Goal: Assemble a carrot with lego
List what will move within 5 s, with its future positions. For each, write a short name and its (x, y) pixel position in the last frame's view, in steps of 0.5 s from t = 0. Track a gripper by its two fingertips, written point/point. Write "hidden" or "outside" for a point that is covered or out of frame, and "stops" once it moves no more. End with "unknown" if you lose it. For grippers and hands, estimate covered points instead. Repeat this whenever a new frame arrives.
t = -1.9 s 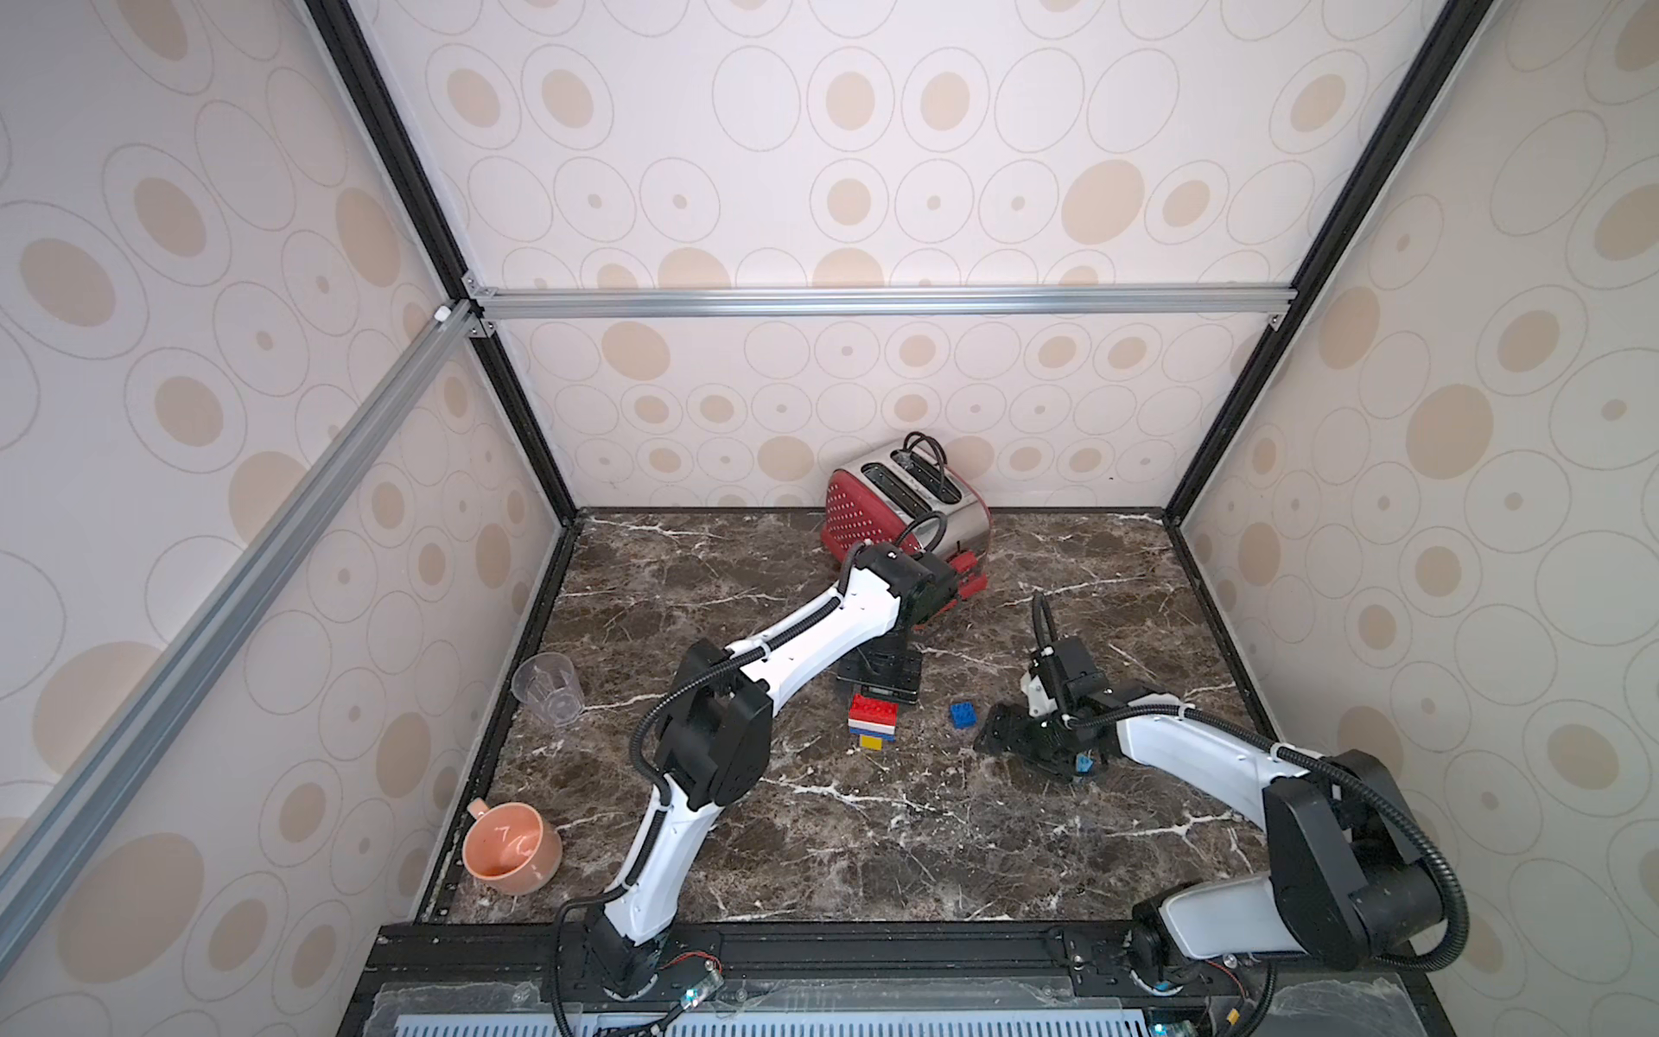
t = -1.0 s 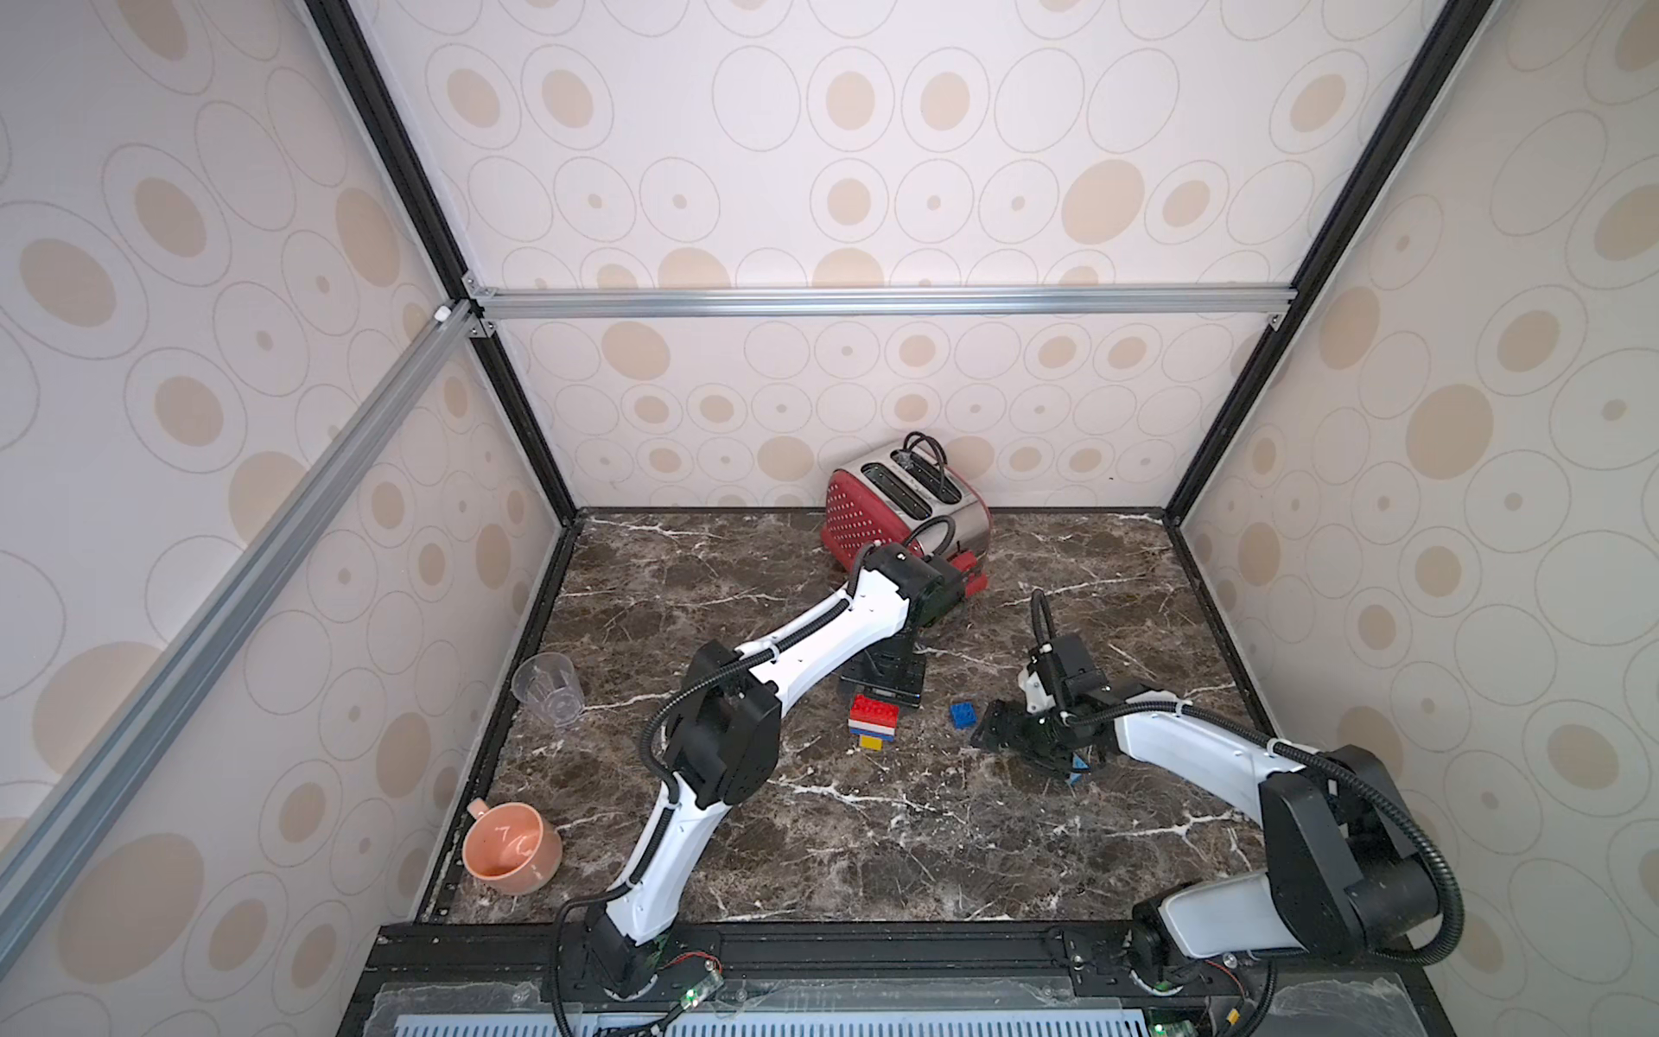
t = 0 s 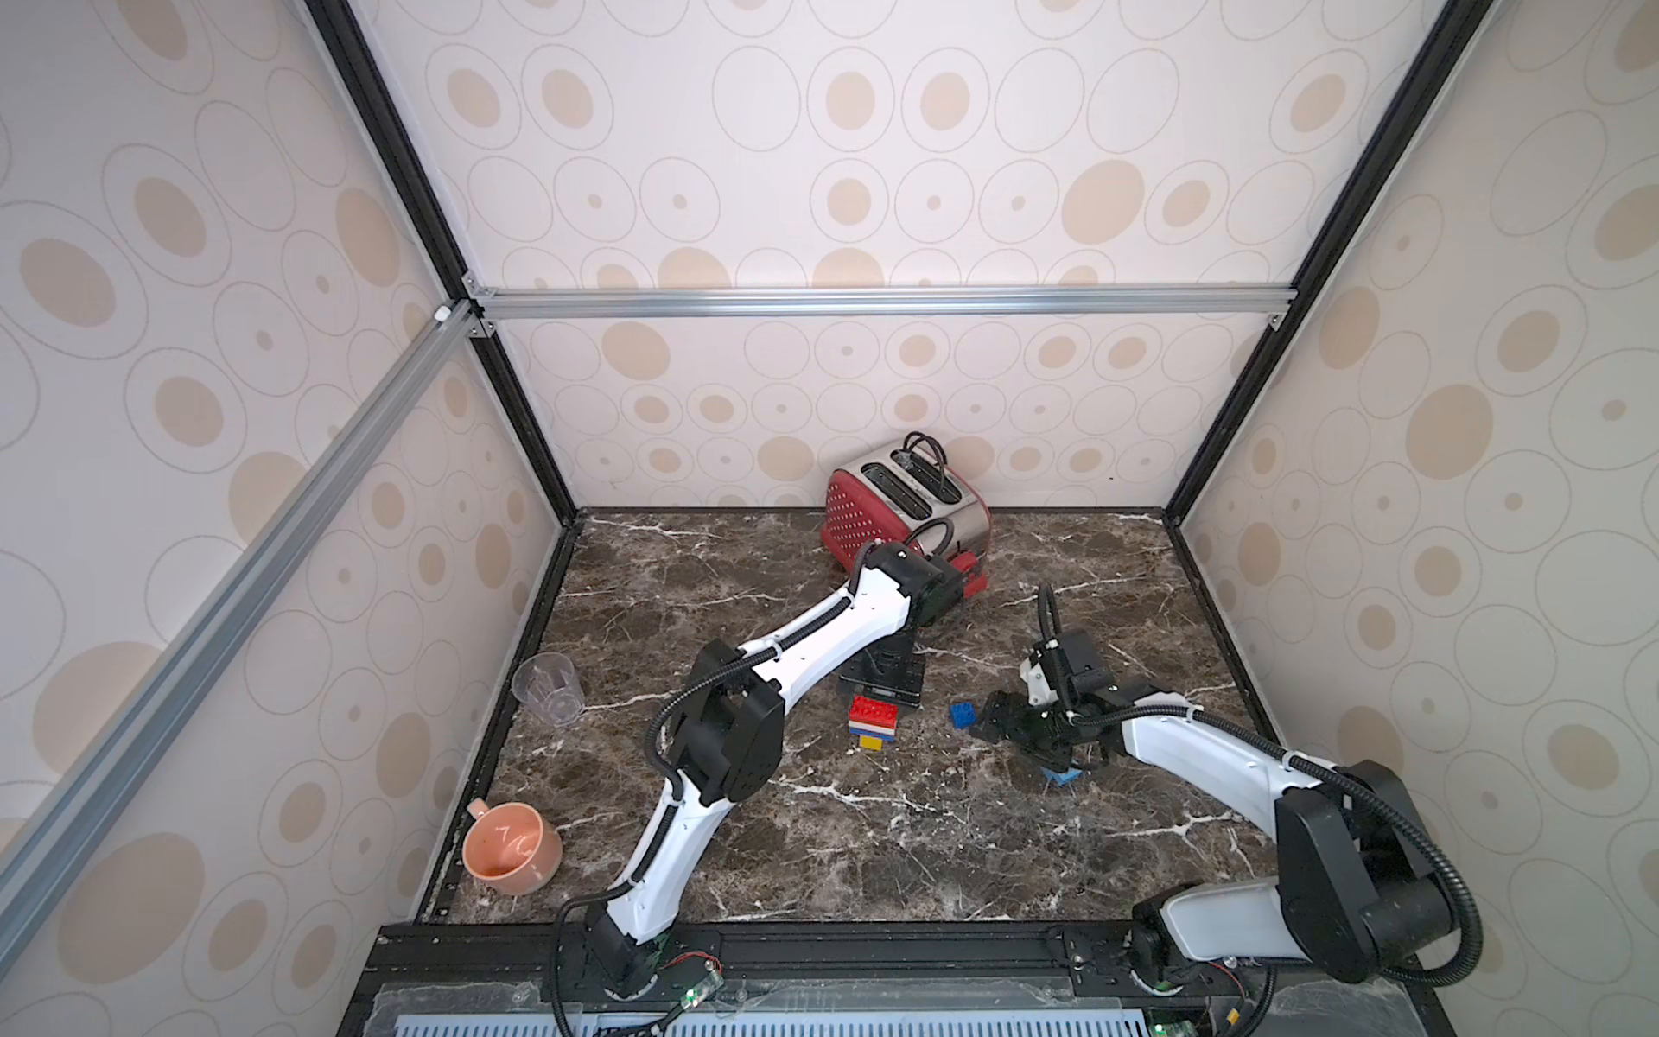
small dark blue lego brick: (962, 716) (962, 716) (962, 716) (962, 716) (962, 716) (962, 716) (962, 716) (962, 716) (961, 714) (942, 705) (883, 693)
left gripper: (855, 700)/(897, 710) (854, 702)/(897, 709) (853, 702)/(898, 708) (852, 700)/(904, 710) (851, 698)/(910, 712) (852, 676)/(914, 690) (834, 667)/(895, 680) (800, 680)/(860, 692) (782, 694)/(841, 705) (765, 704)/(822, 713) (755, 708)/(812, 716)
right gripper: (970, 726)/(993, 739) (971, 724)/(995, 737) (972, 723)/(996, 736) (974, 721)/(999, 735) (977, 719)/(1002, 734) (987, 715)/(1016, 731) (969, 707)/(1010, 716) (946, 707)/(988, 711) (943, 711)/(978, 712) (929, 702)/(958, 705) (870, 688)/(899, 693)

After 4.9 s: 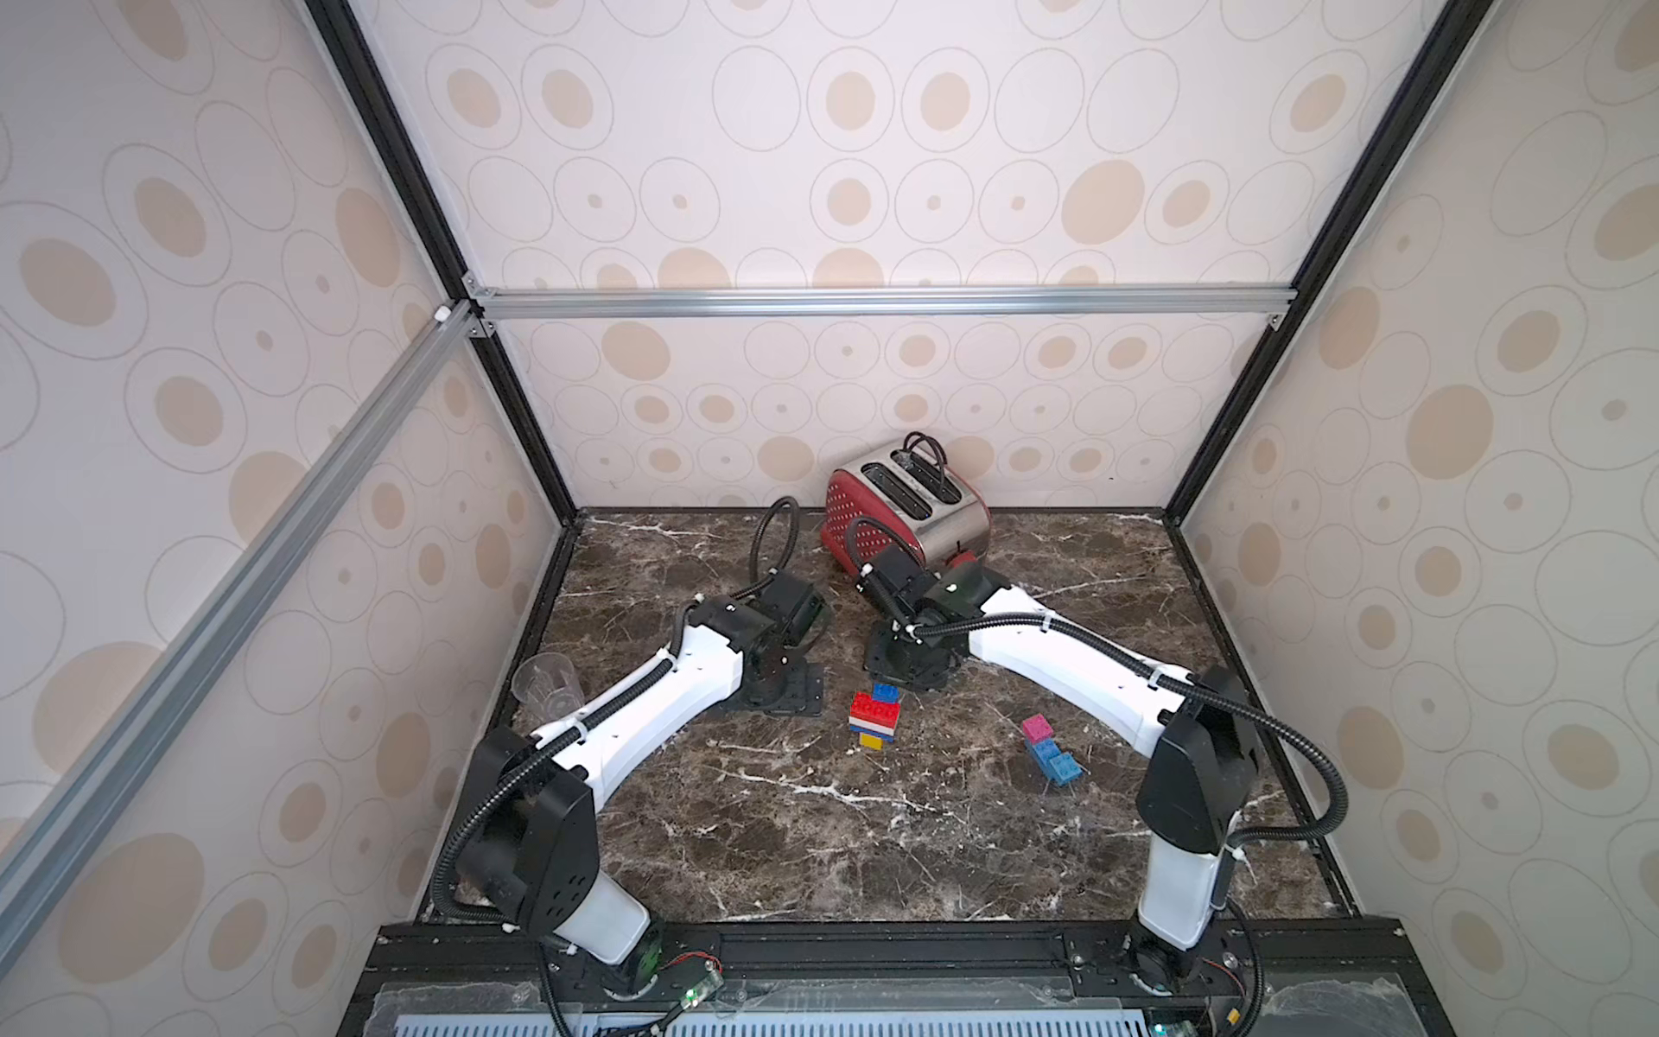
right gripper: (871, 687)/(900, 692) (868, 692)/(897, 697) (863, 697)/(892, 703) (862, 697)/(890, 703) (861, 699)/(889, 704) (861, 702)/(889, 703) (862, 698)/(890, 698) (863, 695)/(892, 695) (861, 696)/(893, 696) (875, 694)/(921, 700) (955, 719)/(1011, 727)

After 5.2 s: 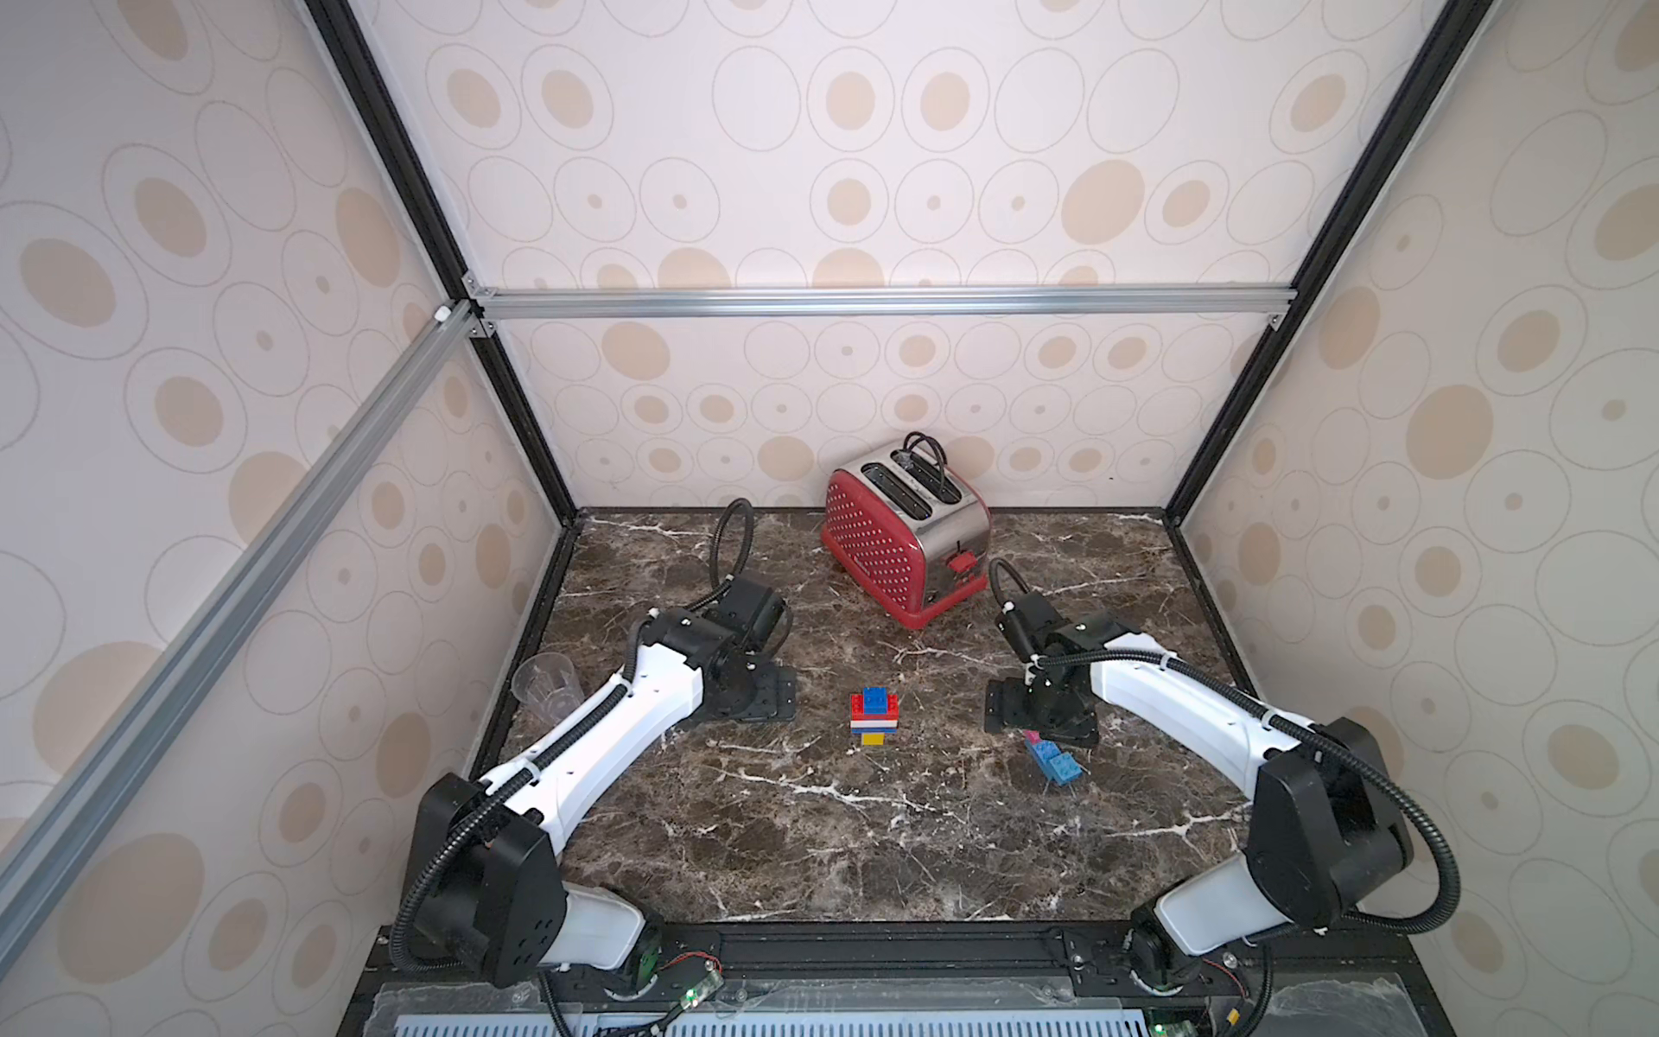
light blue and pink lego piece: (1050, 752) (1050, 752) (1040, 752) (1040, 752) (994, 714) (939, 683) (891, 676) (875, 678) stops
right gripper: (1001, 736)/(1060, 744) (1013, 744)/(1068, 752) (1021, 752)/(1060, 757) (1024, 754)/(1058, 755) (979, 721)/(1012, 714) (925, 692)/(956, 678) (884, 690)/(900, 670) (874, 694)/(881, 671) stops

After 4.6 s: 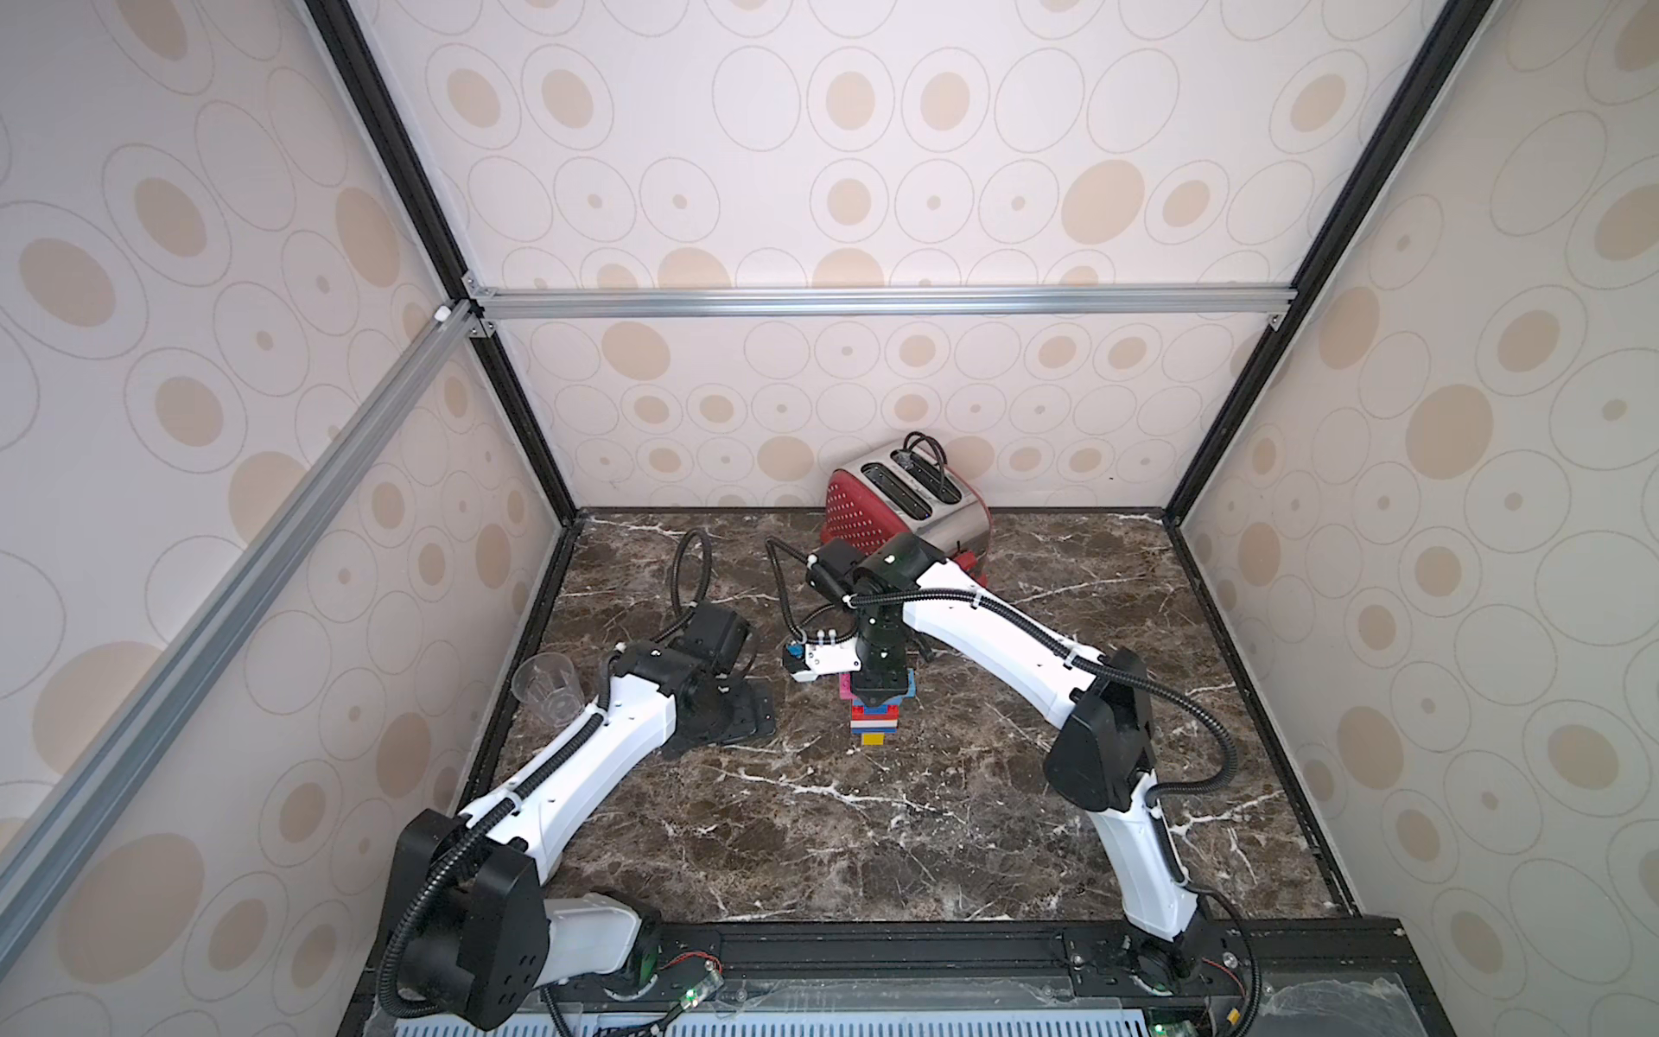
right gripper: (874, 705)/(879, 679) (874, 705)/(879, 679) (873, 707)/(878, 680) (871, 709)/(877, 681) (870, 718)/(878, 684) (882, 718)/(896, 686) (913, 721)/(931, 699) (894, 740)/(909, 716) (880, 732)/(893, 708) (876, 723)/(886, 706) (877, 717)/(885, 703)

